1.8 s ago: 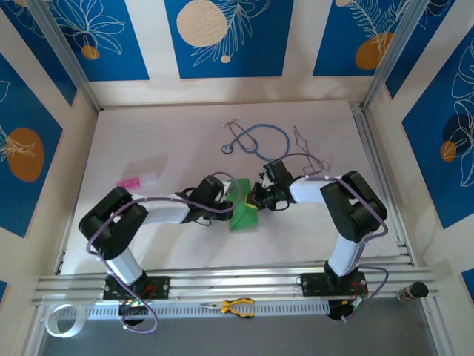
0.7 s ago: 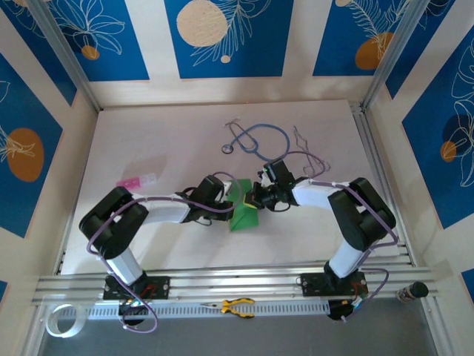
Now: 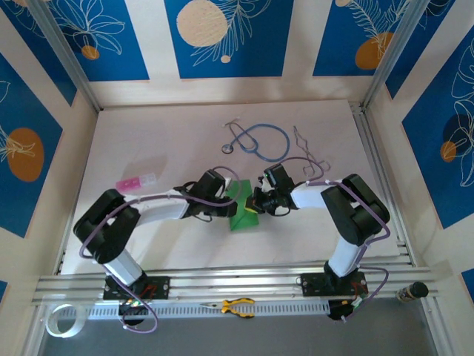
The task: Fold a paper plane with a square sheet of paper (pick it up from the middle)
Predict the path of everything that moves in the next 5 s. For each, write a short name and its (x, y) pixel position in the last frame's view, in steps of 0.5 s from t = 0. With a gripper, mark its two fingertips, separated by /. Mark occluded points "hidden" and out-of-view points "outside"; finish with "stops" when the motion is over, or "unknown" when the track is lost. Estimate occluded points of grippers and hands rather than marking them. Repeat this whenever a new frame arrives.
robot's left gripper: (228, 209)/(234, 210) (240, 206)/(241, 206) (243, 215)/(244, 215) (241, 218)/(242, 218) (238, 222)/(238, 222) (230, 229)/(230, 229) (237, 217)/(237, 217) (237, 225)/(238, 225) (231, 230)/(231, 230) (229, 224)/(230, 224) (234, 221)/(235, 221)

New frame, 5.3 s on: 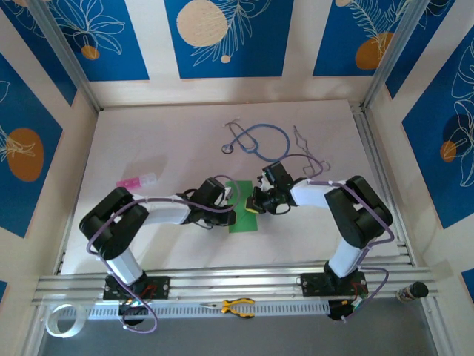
robot's left gripper: (234, 221)/(235, 221) (234, 221)/(234, 221) (234, 221)/(234, 221) (234, 221)/(234, 221) (234, 221)/(234, 221) (232, 222)/(232, 222) (235, 215)/(235, 215) (244, 218)/(244, 218) (246, 216)/(247, 216) (241, 221)/(241, 221) (229, 231)/(230, 231)
robot's right gripper: (247, 208)/(247, 208) (243, 212)/(244, 212) (255, 200)/(255, 200) (247, 199)/(247, 199) (248, 209)/(248, 209) stops

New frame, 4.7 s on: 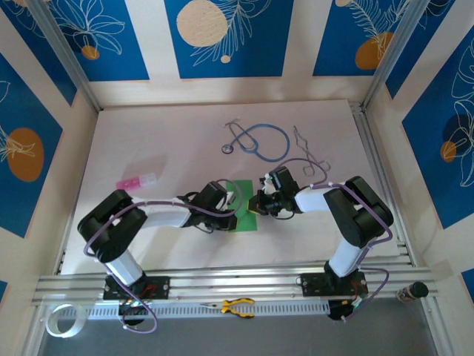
robot's left gripper: (235, 226)/(236, 226) (232, 224)/(233, 224) (234, 225)/(234, 226) (234, 225)/(235, 225) (235, 225)/(235, 225) (236, 224)/(236, 224) (236, 224)/(237, 224) (237, 210)/(239, 210) (236, 214)/(236, 214) stops
robot's right gripper: (249, 208)/(249, 208) (249, 208)/(249, 208) (249, 208)/(249, 208) (242, 207)/(242, 207) (242, 213)/(242, 213) (252, 203)/(252, 203) (259, 196)/(259, 196) (257, 216)/(262, 218) (255, 226)/(260, 229) (253, 226)/(258, 229) (250, 218)/(255, 221)

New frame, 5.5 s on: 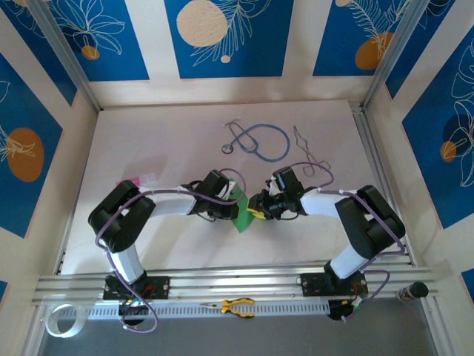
green folded paper: (237, 206) (238, 206) (238, 208) (238, 211) (239, 211) (239, 211) (239, 211) (239, 211) (240, 210) (246, 204) (262, 197)
robot's left gripper: (236, 215)/(237, 215) (235, 216)/(236, 216) (234, 216)/(235, 216) (232, 210)/(232, 210) (229, 216)/(229, 216) (230, 216)/(230, 216) (230, 216)/(231, 216) (230, 216)/(231, 216) (231, 215)/(231, 215) (224, 198)/(230, 199) (197, 191)/(206, 190)
robot's right gripper: (248, 208)/(254, 212) (250, 204)/(256, 207) (251, 221)/(258, 224) (252, 221)/(259, 225) (252, 225)/(259, 228) (245, 219)/(254, 223) (242, 208)/(251, 212) (246, 209)/(251, 211) (247, 208)/(248, 208) (252, 197)/(252, 197) (267, 190)/(268, 190)

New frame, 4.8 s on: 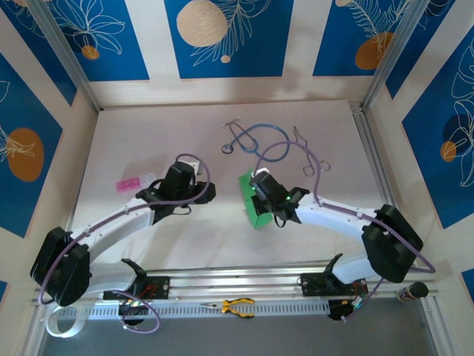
green folded paper: (256, 199) (259, 199) (253, 204) (248, 209) (248, 209) (248, 209) (248, 209) (247, 208) (244, 206) stops
robot's left gripper: (204, 190)/(213, 190) (190, 193)/(200, 191) (171, 191)/(183, 188) (176, 195)/(188, 192) (205, 201)/(214, 198) (210, 204)/(218, 201) (213, 204)/(221, 201) (213, 204)/(221, 201) (213, 204)/(221, 201) (220, 205)/(226, 202) (223, 208)/(229, 205)
robot's right gripper: (263, 196)/(263, 196) (264, 189)/(264, 189) (243, 208)/(245, 207) (241, 204)/(248, 203) (259, 207)/(263, 207) (259, 205)/(265, 203) (255, 211)/(260, 209) (256, 213)/(261, 212) (251, 210)/(255, 210) (254, 202)/(259, 202) (252, 209)/(255, 210)

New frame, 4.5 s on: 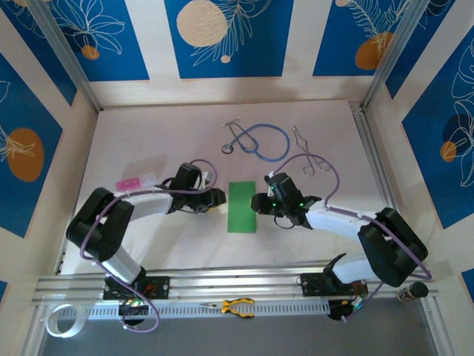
robot's left gripper: (220, 205)/(226, 202) (223, 208)/(229, 205) (226, 209)/(231, 206) (227, 209)/(232, 206) (230, 207)/(234, 204) (231, 202)/(236, 199) (233, 202)/(234, 201) stops
robot's right gripper: (254, 202)/(259, 202) (252, 210)/(255, 210) (253, 211)/(255, 211) (253, 210)/(255, 211) (253, 210)/(255, 211) (253, 210)/(255, 211) (252, 210)/(255, 211) (243, 206)/(250, 205) (222, 232)/(229, 221) (226, 229)/(232, 221) (229, 224)/(232, 221)

